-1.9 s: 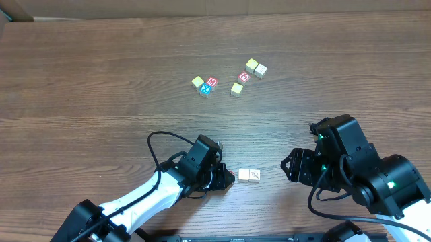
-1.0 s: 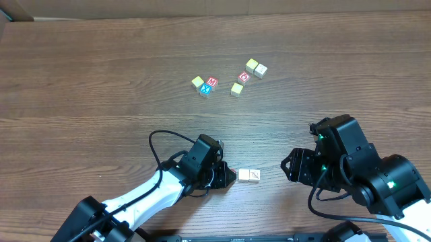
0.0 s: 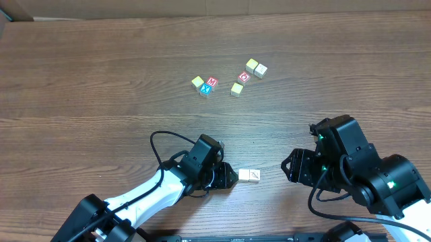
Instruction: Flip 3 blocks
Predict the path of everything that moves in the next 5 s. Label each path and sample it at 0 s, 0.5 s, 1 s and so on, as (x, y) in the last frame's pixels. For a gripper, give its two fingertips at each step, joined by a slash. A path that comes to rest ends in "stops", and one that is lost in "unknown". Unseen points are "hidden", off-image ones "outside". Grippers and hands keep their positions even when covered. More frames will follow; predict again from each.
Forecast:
robot's left gripper: (224, 180)/(235, 179) (225, 180)/(234, 178) (224, 179)/(237, 177) (220, 176)/(235, 175) (215, 176)/(215, 176) (210, 182)/(210, 182) (215, 178)/(215, 178) (221, 173)/(221, 173) (224, 174)/(224, 174) stops

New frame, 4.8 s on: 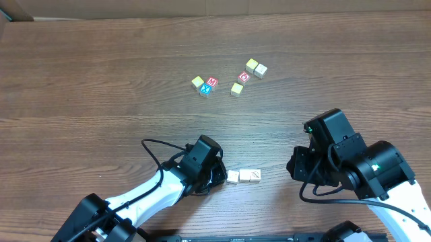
robot's left gripper: (224, 176)/(224, 176) (225, 178)/(225, 178) (222, 182)/(222, 182) (228, 200)/(228, 200) (230, 191)/(230, 191) (233, 189)/(233, 189) (235, 188)/(235, 188) (240, 188)/(240, 188) (218, 190)/(218, 190) (206, 179)/(206, 179) (208, 176)/(208, 176)
robot's right gripper: (289, 167)/(296, 169) (289, 167)/(296, 169) (289, 168)/(297, 170) (289, 167)/(296, 169) (289, 168)/(296, 169) (289, 168)/(295, 170) (289, 168)/(295, 170) (289, 168)/(295, 170) (289, 169)/(295, 170) (289, 174)/(294, 175) (276, 186)/(278, 187)

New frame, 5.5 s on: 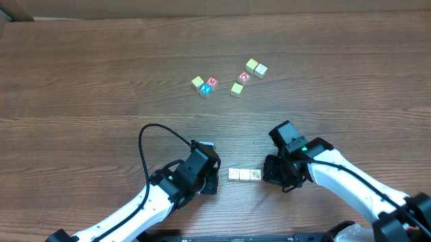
robot's left gripper: (211, 176)/(211, 176) (218, 176)/(218, 176) (222, 174)/(222, 174) (222, 174)/(222, 174) (225, 172)/(225, 172) (225, 174)/(225, 174) (221, 183)/(221, 183) (218, 175)/(218, 175) (223, 172)/(223, 172) stops
robot's right gripper: (268, 179)/(270, 179) (267, 177)/(268, 177) (259, 178)/(260, 178) (259, 178)/(260, 178) (260, 178)/(261, 178) (260, 180)/(261, 180) (259, 181)/(259, 181) (258, 181)/(258, 181) stops

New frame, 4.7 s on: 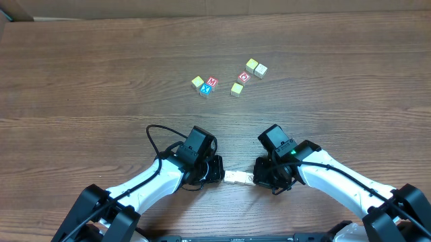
plain white wooden block: (240, 177) (239, 179) (237, 181) (235, 181) (234, 180) (234, 180) (234, 180) (233, 180) stops
white block with leaf drawing: (251, 179) (249, 183) (247, 185) (244, 186) (243, 186) (243, 186) (243, 186) (242, 185) (240, 185) stops
robot's left gripper: (223, 175)/(223, 175) (222, 174)/(222, 174) (221, 174)/(221, 174) (220, 172)/(220, 172) (219, 170)/(219, 170) (219, 168)/(219, 168) (218, 167)/(218, 168) (218, 165)/(218, 165) (217, 164)/(218, 164) (218, 163)/(218, 163) (219, 160)/(219, 160)
robot's right gripper: (258, 183)/(258, 183) (256, 187)/(256, 187) (253, 189)/(253, 189) (251, 191)/(251, 191) (249, 192)/(249, 192) (249, 192)/(249, 192) (249, 191)/(249, 191) (248, 190)/(248, 190) (241, 194)/(241, 194) (239, 194)/(239, 194) (237, 195)/(237, 195)

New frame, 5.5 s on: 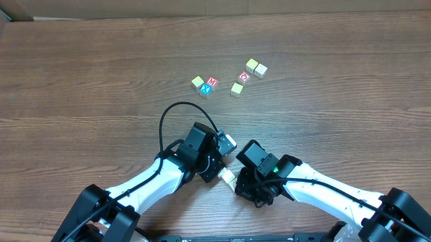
white block with leaf drawing: (237, 187) (236, 187) (235, 188) (234, 188) (233, 189) (232, 190) stops
robot's left gripper: (220, 161)/(220, 161) (221, 162)/(221, 162) (221, 160)/(221, 160) (223, 160)/(223, 160) (224, 160)/(224, 160) (225, 160)/(225, 160) (227, 161)/(227, 161) (229, 162)/(229, 162) (232, 163)/(232, 163) stops
robot's right gripper: (242, 194)/(242, 194) (242, 192)/(242, 192) (240, 192)/(240, 192) (238, 195)/(238, 195) (234, 198)/(234, 198) (234, 199)/(234, 199) (232, 200)/(232, 200) stops

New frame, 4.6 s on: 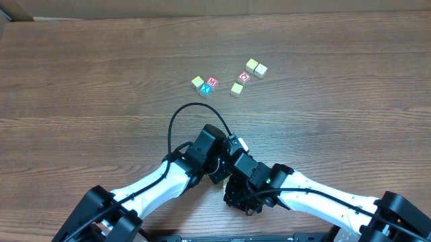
robot's left gripper: (232, 161)/(232, 161) (233, 159)/(233, 159) (231, 155)/(231, 155) (226, 149)/(226, 149) (213, 155)/(213, 155) (211, 163)/(211, 163) (218, 168)/(218, 168) (220, 170)/(220, 170) stops
robot's right gripper: (229, 202)/(229, 202) (229, 200)/(229, 200) (229, 201)/(229, 201) (225, 209)/(225, 209) (236, 203)/(236, 203) (239, 197)/(239, 197) stops

